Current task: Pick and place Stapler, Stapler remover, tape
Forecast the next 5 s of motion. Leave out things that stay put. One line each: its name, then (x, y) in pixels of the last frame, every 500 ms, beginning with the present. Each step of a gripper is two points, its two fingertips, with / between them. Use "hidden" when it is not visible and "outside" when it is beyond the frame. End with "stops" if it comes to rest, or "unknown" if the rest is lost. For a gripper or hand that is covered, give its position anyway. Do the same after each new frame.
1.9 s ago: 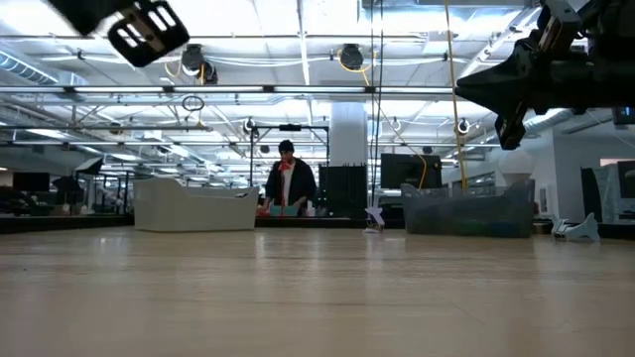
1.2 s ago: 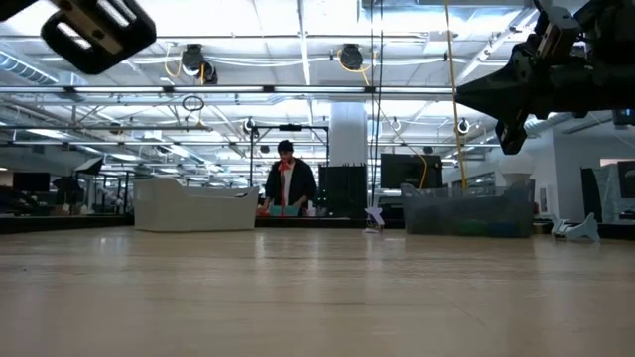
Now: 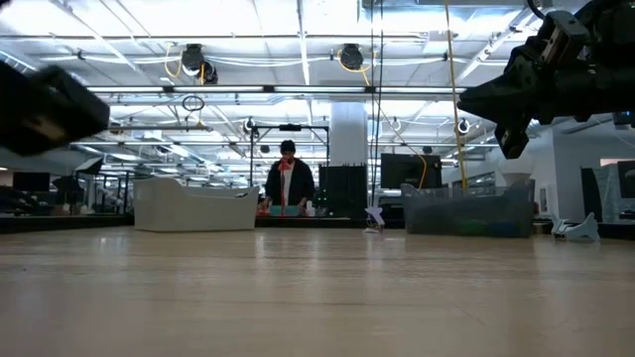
green staple remover: hidden hidden hidden hidden (123, 239) (210, 158) (298, 77) (351, 28) (351, 26) stops
robot's left gripper: outside outside outside outside (119, 225)/(99, 223) (304, 91)/(305, 81) (349, 40)/(350, 29) (349, 33)/(350, 22) (351, 32)/(352, 20) (351, 32)/(352, 20) (348, 27)/(349, 15)
robot's right gripper: (458, 98)/(457, 104) (459, 101)/(457, 107) (459, 101)/(457, 107) (459, 102)/(457, 108) (467, 49)/(464, 56) (461, 52)/(458, 57) (415, 40)/(415, 42) (380, 39)/(381, 45) (361, 20)/(363, 23) (345, 21)/(347, 22) (346, 15)/(345, 14)

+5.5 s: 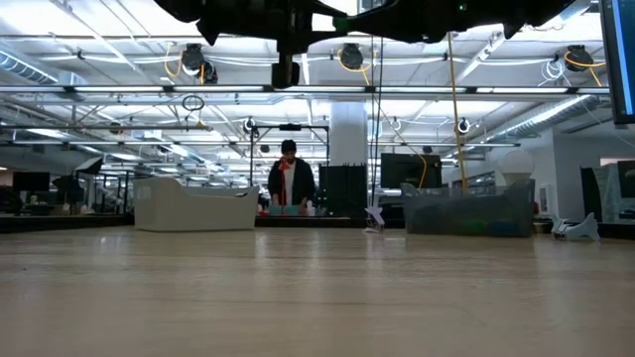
green staple remover: (345, 22) (343, 17) (339, 18) (339, 19) (339, 21) (339, 23) (340, 27) (355, 52) (394, 104) (439, 143) (484, 183)
robot's left gripper: (346, 30)/(347, 18) (345, 23)/(346, 10) (342, 25)/(342, 12) (339, 21)/(339, 8) (333, 32)/(334, 19) (332, 36)/(333, 23) (330, 47)/(333, 24) (320, 65)/(325, 43) (313, 88)/(319, 67) stops
robot's right gripper: (348, 23)/(345, 23) (340, 19)/(336, 18) (330, 22)/(325, 21) (330, 23)/(326, 22) (328, 24)/(326, 23) (328, 23)/(326, 23) (329, 25)/(327, 24) (331, 26)/(330, 26) (420, 142)/(419, 140) (473, 181)/(471, 179) (494, 198)/(491, 197)

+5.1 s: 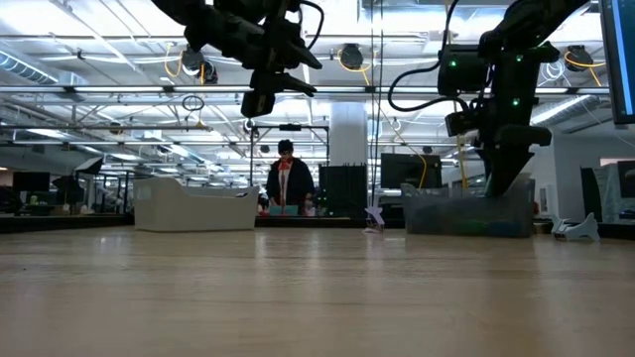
green staple remover: (493, 190) (476, 223) (468, 227) stops
robot's left gripper: (315, 89)/(321, 69) (315, 89)/(321, 69) (300, 100)/(306, 81) (176, 112)/(169, 87) (12, 87)/(7, 51) outside outside outside outside outside outside
robot's right gripper: (494, 198)/(491, 197) (494, 197)/(490, 194) (476, 160)/(475, 160) (449, 95)/(451, 100) stops

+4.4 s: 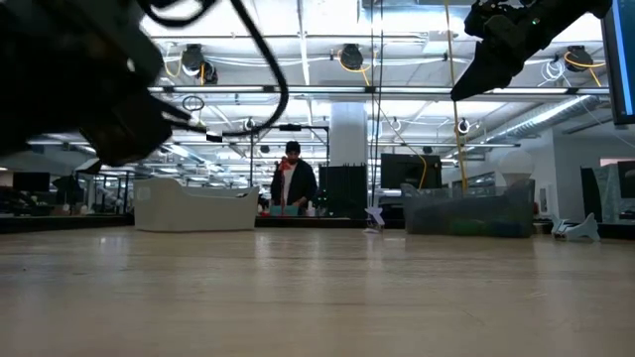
yellow staple remover: hidden hidden hidden hidden hidden hidden hidden hidden (49, 218) (248, 131) (327, 17)
robot's left gripper: outside outside outside outside outside outside outside outside (28, 251)/outside (247, 151)/(246, 151) (336, 6)/outside
robot's right gripper: (450, 95)/(451, 99) (449, 94)/(450, 98) (449, 94)/(450, 98) (449, 94)/(450, 98) (449, 94)/(450, 98) (449, 94)/(450, 98) (449, 94)/(450, 98) (445, 89)/(446, 94) (441, 84)/(443, 89) (440, 78)/(440, 85) (403, 19)/(397, 26)

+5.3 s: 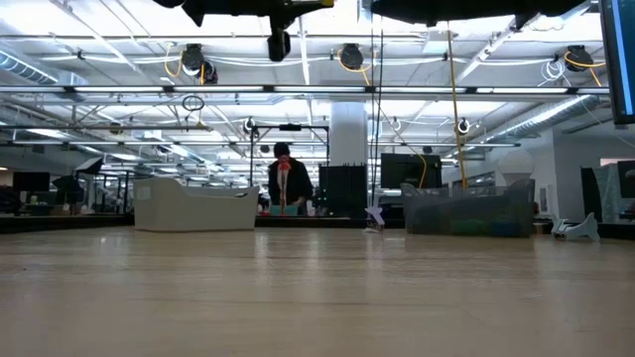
robot's left gripper: (332, 1)/outside outside outside outside outside outside outside outside outside (320, 5)/outside outside
robot's right gripper: (370, 5)/(369, 8) outside outside outside outside outside outside outside outside outside outside

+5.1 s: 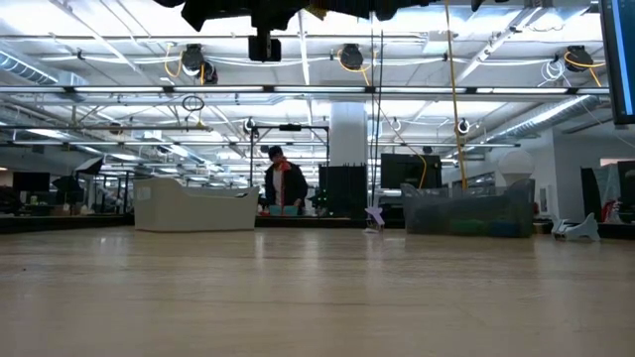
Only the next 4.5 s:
yellow staple remover: (317, 10) (393, 97) (461, 159) (495, 185) (483, 214) (479, 220) stops
robot's left gripper: outside (298, 32)/(302, 9) (299, 42)/(303, 20) (300, 44)/(304, 22) (302, 48)/(305, 27) (301, 61)/(305, 41) (298, 87)/(302, 73) (282, 107)/(287, 96) (275, 115)/(281, 106) (275, 116)/(280, 108)
robot's right gripper: (313, 0)/outside (375, 92)/(375, 89) (461, 157)/(460, 156) (495, 189)/(493, 187) (495, 189)/(491, 187) (514, 177)/(512, 176) (578, 153)/(577, 157) (602, 158)/(594, 165) (628, 193)/(622, 198) (612, 196)/(613, 198)

